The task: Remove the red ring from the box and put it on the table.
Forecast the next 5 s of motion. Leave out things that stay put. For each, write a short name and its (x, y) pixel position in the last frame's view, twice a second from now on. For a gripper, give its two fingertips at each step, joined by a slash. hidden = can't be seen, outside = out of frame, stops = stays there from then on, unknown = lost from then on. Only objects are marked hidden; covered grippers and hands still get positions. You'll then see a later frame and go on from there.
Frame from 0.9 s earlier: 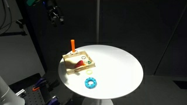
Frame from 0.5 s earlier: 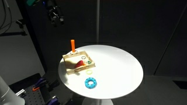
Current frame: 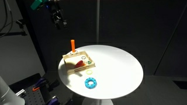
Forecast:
red ring: (79, 64) (79, 64) (79, 64) (79, 64) (79, 64) (79, 64) (79, 64) (80, 64) (82, 63) (85, 60) (89, 58)
gripper: (66, 29)/(60, 30) (73, 38)/(67, 38) (78, 48)/(72, 46) (81, 56)/(74, 54) (85, 59)/(78, 57) (86, 61)/(79, 59) (85, 63)/(79, 60) (84, 64)/(80, 62) (84, 61)/(82, 60) (86, 57)/(84, 56) (91, 53)/(90, 53)

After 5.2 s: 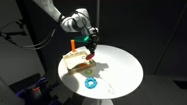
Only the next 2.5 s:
red ring: (90, 57) (92, 65) (99, 75) (105, 79) (108, 79) (108, 79)
gripper: (94, 54)/(92, 54) (94, 61)/(92, 61) (89, 69)/(88, 68) (85, 65)/(79, 63) (79, 56)/(70, 54) (77, 49)/(69, 48)

